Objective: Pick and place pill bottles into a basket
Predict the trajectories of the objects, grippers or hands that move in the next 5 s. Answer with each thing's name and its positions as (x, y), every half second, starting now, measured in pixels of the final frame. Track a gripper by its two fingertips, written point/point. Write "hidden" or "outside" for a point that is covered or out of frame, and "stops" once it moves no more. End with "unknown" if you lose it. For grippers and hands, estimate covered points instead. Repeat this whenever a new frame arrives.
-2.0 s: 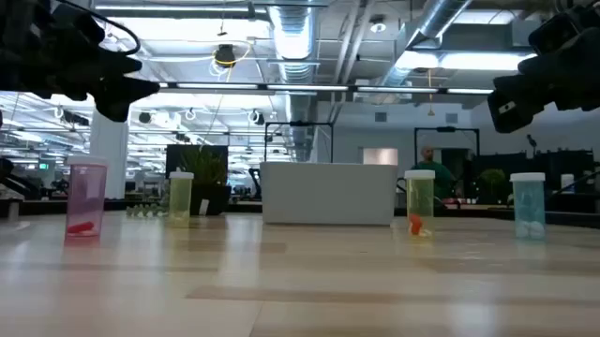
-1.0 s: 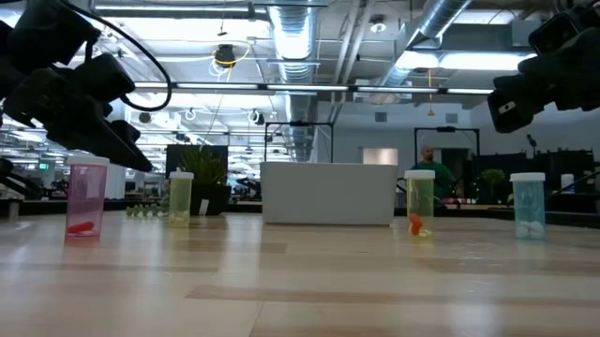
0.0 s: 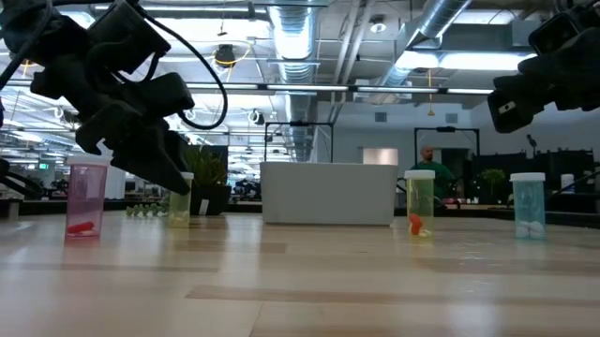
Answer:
yellow pill bottle: (180, 199) (218, 167) (256, 135) (278, 116) hidden hidden hidden hidden hidden hidden hidden
robot's left gripper: (199, 191)/(189, 191) (203, 180)/(199, 179) (260, 87)/(259, 86) (306, 143)/(307, 142) (297, 176)/(298, 176) (296, 174)/(298, 176) (298, 168)/(300, 170) (262, 101)/(248, 78) (166, 95)/(131, 61) (113, 140)/(79, 121) (108, 170)/(72, 151)

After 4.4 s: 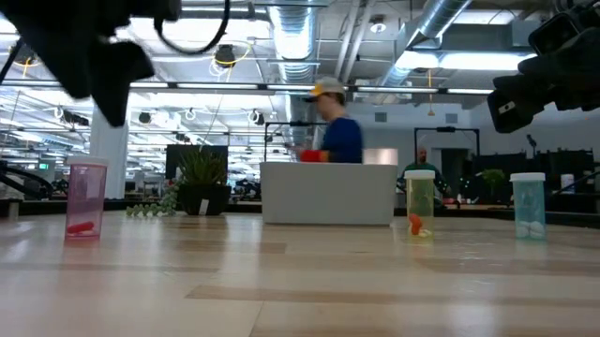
pink pill bottle: (86, 198) (86, 198) (86, 198) (89, 197) (188, 152) (282, 113) (318, 154) (324, 176) hidden hidden hidden
robot's left gripper: (121, 127)/(85, 103) (107, 164)/(70, 144) (111, 182)/(77, 168) (102, 179)/(83, 172) (177, 145)/(170, 138) (291, 86)/(295, 82) (321, 146)/(325, 144) (327, 172)/(331, 172) (327, 175)/(330, 175) (323, 175)/(328, 176) (317, 106)/(317, 99)

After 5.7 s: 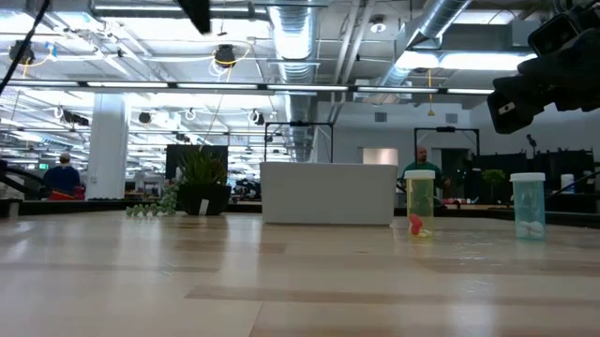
yellow pill bottle: hidden hidden hidden hidden hidden hidden (60, 181) (266, 139) (297, 149) (275, 167) hidden
robot's left gripper: (207, 34)/(197, 10) outside outside outside outside outside (62, 181)/(60, 180) (276, 125)/(284, 126) (292, 149)/(297, 148) (274, 163)/(278, 162) (287, 176)/(290, 176)

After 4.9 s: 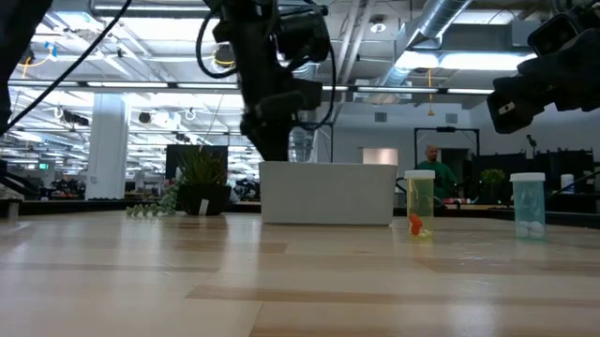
white basket: (328, 194) (320, 193) stops
robot's left gripper: (281, 175)/(285, 176) (274, 188)/(277, 188) (273, 192)/(277, 192) (287, 163)/(291, 162) (312, 52)/(316, 43) outside outside outside outside (163, 29)/(151, 13) (162, 26)/(150, 9)

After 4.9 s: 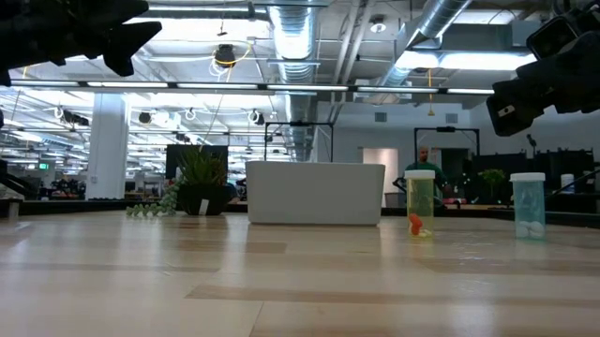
blue pill bottle: (529, 206) (529, 206) (529, 206) (529, 206) (529, 206) (529, 206) (529, 206) (529, 206) (529, 206) (529, 206) (506, 196)
robot's left gripper: (161, 24)/(150, 7) (165, 42)/(155, 28) (169, 90)/(163, 79) (167, 104)/(161, 94) stops
robot's right gripper: (518, 74)/(497, 87) (518, 74)/(497, 87) (518, 74)/(497, 87) (518, 74)/(497, 87) (517, 74)/(496, 87) (502, 35)/(484, 51) outside/(477, 0) (470, 64)/(459, 77) (529, 116)/(505, 137) (553, 172)/(521, 181) (534, 197)/(512, 200)

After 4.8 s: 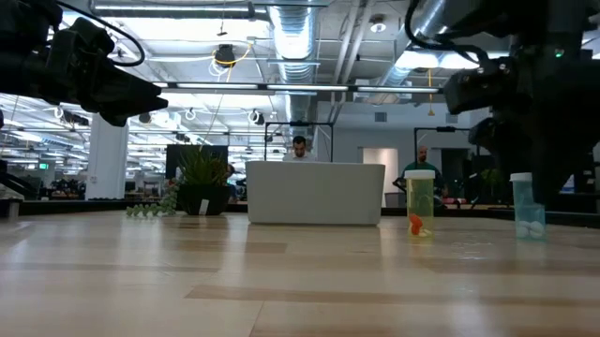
blue pill bottle: (529, 206) (472, 181) (415, 156) (365, 142) (348, 169) hidden hidden hidden hidden hidden hidden
robot's right gripper: (543, 201)/(513, 204) (509, 165)/(499, 169) (408, 109)/(403, 112) (364, 140)/(361, 141) (345, 165)/(341, 165) (340, 176)/(337, 176) (338, 180)/(335, 181) (335, 181)/(331, 182) (325, 144)/(320, 147) (390, 58)/(371, 79) (432, 95)/(409, 111)

